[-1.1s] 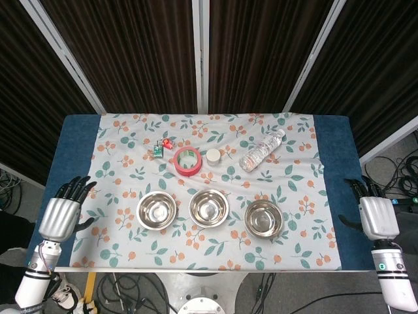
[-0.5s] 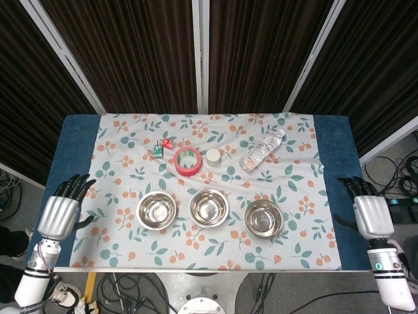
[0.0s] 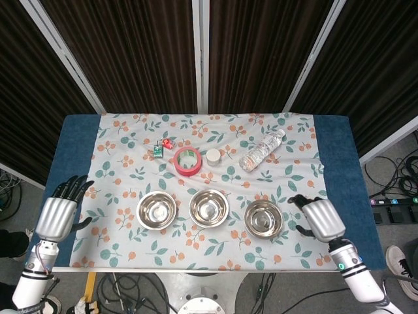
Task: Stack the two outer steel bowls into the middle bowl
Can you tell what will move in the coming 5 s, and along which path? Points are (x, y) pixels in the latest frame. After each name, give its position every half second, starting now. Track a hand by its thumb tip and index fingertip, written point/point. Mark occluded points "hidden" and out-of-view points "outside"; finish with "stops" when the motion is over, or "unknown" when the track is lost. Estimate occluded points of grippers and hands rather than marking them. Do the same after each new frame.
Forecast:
steel bowl: (264, 219) (264, 219) (264, 219) (266, 218) (269, 215) (255, 208) (225, 202) (210, 204) (207, 207) stops
left robot hand: (91, 218)/(93, 181) (87, 220)/(88, 183) (83, 218)/(83, 181) (81, 217)/(80, 181) (81, 217)/(80, 180) (78, 217)/(78, 180) (73, 218)/(74, 180) (70, 218)/(70, 180) (81, 223)/(86, 186) (112, 233)/(126, 202) (138, 236)/(155, 215)
right robot hand: (296, 226)/(288, 201) (277, 238)/(269, 216) (273, 240)/(264, 219) (272, 238)/(262, 219) (272, 236)/(262, 217) (258, 229)/(248, 209) (228, 221)/(218, 202) (215, 218)/(205, 199) (231, 208)/(217, 183) (278, 193)/(268, 155) (315, 189)/(316, 148)

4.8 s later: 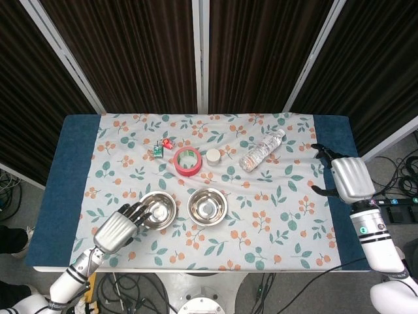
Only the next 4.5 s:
steel bowl: (156, 211) (156, 211) (156, 211) (157, 209) (162, 211) (176, 208) (199, 204) (210, 205) stops
left robot hand: (133, 238)/(151, 213) (146, 232)/(160, 218) (152, 232)/(163, 219) (158, 230)/(166, 220) (163, 231)/(170, 220) (176, 227)/(182, 214) (197, 223)/(203, 211) (206, 222)/(211, 211) (186, 207)/(194, 195) (116, 210)/(124, 177)
right robot hand: (312, 187)/(312, 145) (321, 192)/(322, 151) (324, 192)/(326, 152) (327, 192)/(329, 152) (330, 193)/(332, 152) (335, 192)/(340, 149) (344, 190)/(352, 146) (351, 189)/(362, 145) (351, 191)/(362, 147) (347, 211)/(352, 170)

